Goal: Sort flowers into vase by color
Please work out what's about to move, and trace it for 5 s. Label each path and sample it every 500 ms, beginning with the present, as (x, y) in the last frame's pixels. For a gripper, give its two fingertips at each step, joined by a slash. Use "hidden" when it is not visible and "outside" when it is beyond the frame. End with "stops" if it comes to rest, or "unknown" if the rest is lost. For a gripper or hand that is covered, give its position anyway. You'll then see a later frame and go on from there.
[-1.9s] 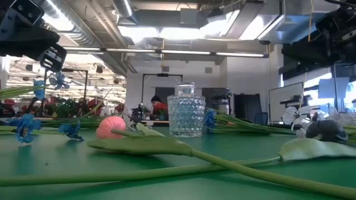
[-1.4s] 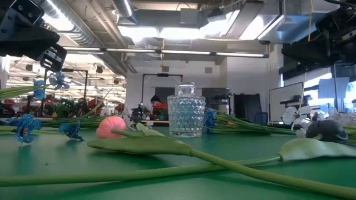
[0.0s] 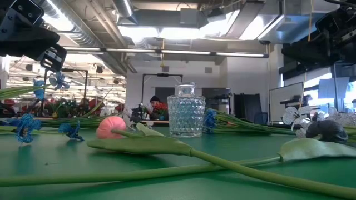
robot's right gripper: (283, 55)/(283, 55) (283, 55)/(283, 55) (283, 55)/(283, 55) (283, 55)/(283, 55) (282, 43)/(282, 43) (279, 22)/(279, 22) (268, 47)/(268, 47) (261, 72)/(259, 75) (263, 100)/(261, 100) (265, 131)/(264, 130) (267, 139)/(266, 139)

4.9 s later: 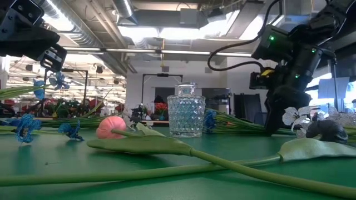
blue flower bunch with dense grassy leaves: (229, 123) (221, 93) (227, 34) (197, 19) (180, 17) (174, 23) (161, 39) stops
robot's left gripper: (54, 36)/(53, 35) (54, 37)/(53, 36) (54, 37)/(53, 36) (54, 37)/(53, 36) (54, 37)/(53, 36) (54, 37)/(53, 36) (54, 37)/(53, 36) (54, 37)/(53, 36) (54, 37)/(53, 36) (57, 36)/(56, 35) (75, 8)/(74, 7)
robot's right gripper: (268, 140)/(267, 139) (247, 101)/(247, 101) (216, 2)/(216, 3) outside/(191, 0) (177, 18)/(176, 19) (174, 26)/(174, 27) (171, 38)/(171, 45) (188, 29)/(186, 40) (226, 11)/(220, 24) (254, 0)/(241, 16) (254, 0)/(242, 16)

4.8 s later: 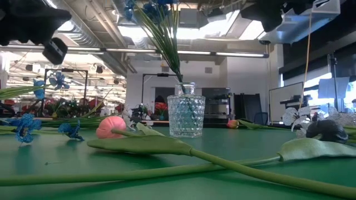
robot's left gripper: (68, 14)/(67, 12) (83, 16)/(82, 14) outside outside outside outside outside outside outside outside outside
robot's right gripper: (254, 0)/(242, 16) (253, 0)/(242, 16) (254, 1)/(242, 16) (255, 5)/(243, 19) (255, 4)/(243, 19) (255, 4)/(243, 19) outside/(243, 11) outside outside outside outside

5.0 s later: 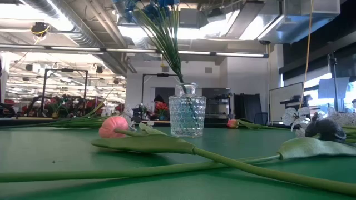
blue flower bunch with spreading stems: hidden hidden hidden hidden (219, 19) (207, 20) (192, 23) (180, 29) (171, 32) (161, 36) (159, 39)
robot's left gripper: outside outside outside outside outside (105, 10)/(104, 2) (105, 15)/(104, 9) (105, 15)/(104, 9) (105, 14)/(105, 8) (106, 4)/outside outside
robot's right gripper: outside outside outside outside (221, 4)/(221, 4) (204, 22)/(204, 23) (186, 52)/(186, 52) (185, 72)/(185, 73) (188, 83)/(188, 84) (197, 73)/(196, 78) (223, 59)/(219, 67)

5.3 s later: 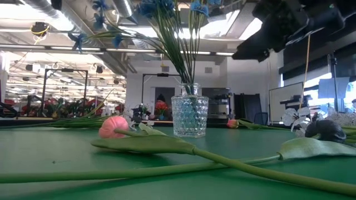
white flower bunch: (93, 119) (93, 119) (93, 119) (93, 119) (93, 119) (90, 115) (97, 76) hidden hidden hidden hidden
robot's left gripper: outside (89, 38)/(90, 35) (76, 78)/(79, 77) (63, 113)/(68, 116) (58, 122)/(63, 125) (53, 121)/(53, 121) (73, 64)/(73, 64) (100, 14)/(100, 14) outside outside outside
robot's right gripper: (238, 51)/(234, 59) (250, 62)/(250, 67) (249, 59)/(248, 65) (249, 60)/(248, 65) (249, 60)/(249, 65) (250, 59)/(249, 65) (250, 59)/(249, 65) (241, 38)/(240, 48) outside outside outside

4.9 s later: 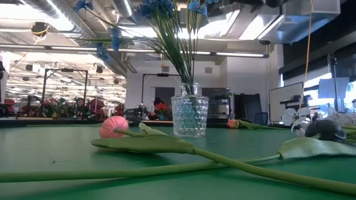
white flower bunch: hidden hidden hidden hidden hidden hidden (193, 17) (201, 31) (200, 39) (196, 54) (197, 60)
robot's left gripper: outside outside outside outside outside outside (143, 2)/outside (143, 35)/(146, 30) (142, 44)/(145, 39) (142, 45)/(145, 40) (141, 47)/(144, 42)
robot's right gripper: outside outside outside outside outside outside (207, 20)/(207, 20) (197, 48)/(197, 48) (195, 56)/(195, 56) (190, 70)/(190, 70) (194, 65)/(196, 69)

